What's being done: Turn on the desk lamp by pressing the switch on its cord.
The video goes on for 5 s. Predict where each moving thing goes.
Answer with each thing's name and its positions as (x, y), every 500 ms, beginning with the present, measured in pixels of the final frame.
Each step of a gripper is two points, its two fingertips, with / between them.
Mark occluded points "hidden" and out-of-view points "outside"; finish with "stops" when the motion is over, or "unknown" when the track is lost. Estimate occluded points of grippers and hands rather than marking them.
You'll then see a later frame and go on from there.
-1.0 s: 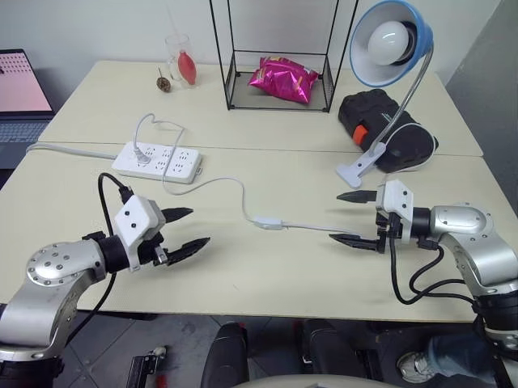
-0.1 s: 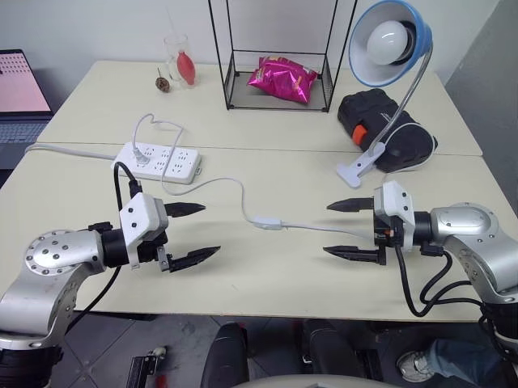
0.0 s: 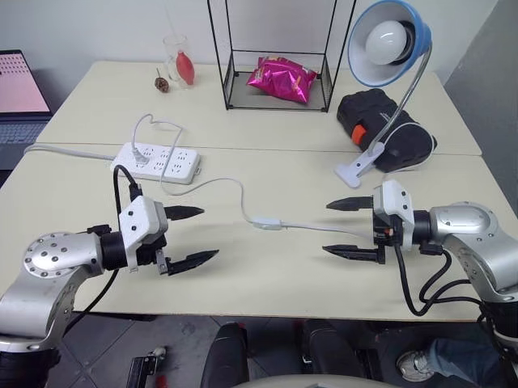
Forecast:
white inline cord switch: (267, 223) (268, 223) (268, 223) (268, 222) (267, 224) (267, 229) (269, 232) stops
left gripper: (205, 211)/(219, 251) (207, 219)/(219, 259) (210, 223)/(222, 264) (211, 222)/(223, 263) (213, 213)/(226, 253) (240, 200)/(252, 241) (257, 209)/(267, 248) (263, 212)/(272, 250) (265, 223)/(270, 244) (268, 229)/(273, 243) (269, 226)/(273, 244)
right gripper: (325, 207)/(322, 247) (290, 203)/(284, 240) (275, 202)/(270, 234) (274, 215)/(272, 229) (276, 219)/(274, 229) (276, 223)/(275, 234) (277, 225)/(277, 237) stops

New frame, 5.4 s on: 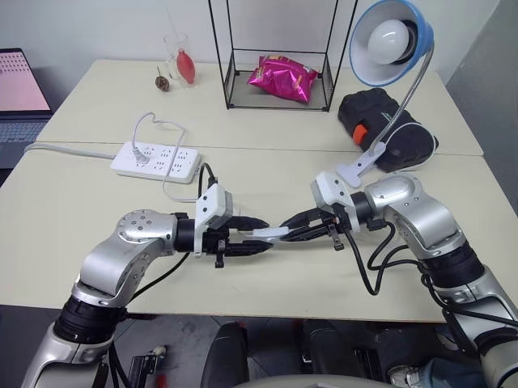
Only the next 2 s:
white inline cord switch: (271, 233) (273, 233) (272, 232) (266, 229) (263, 220)
left gripper: (270, 225)/(274, 244) (271, 229)/(275, 242) (272, 225)/(275, 241) (254, 215)/(261, 249) (231, 218)/(241, 256)
right gripper: (279, 227)/(279, 238) (282, 226)/(282, 238) (281, 225)/(281, 237) (274, 223)/(274, 234) (270, 215)/(270, 223)

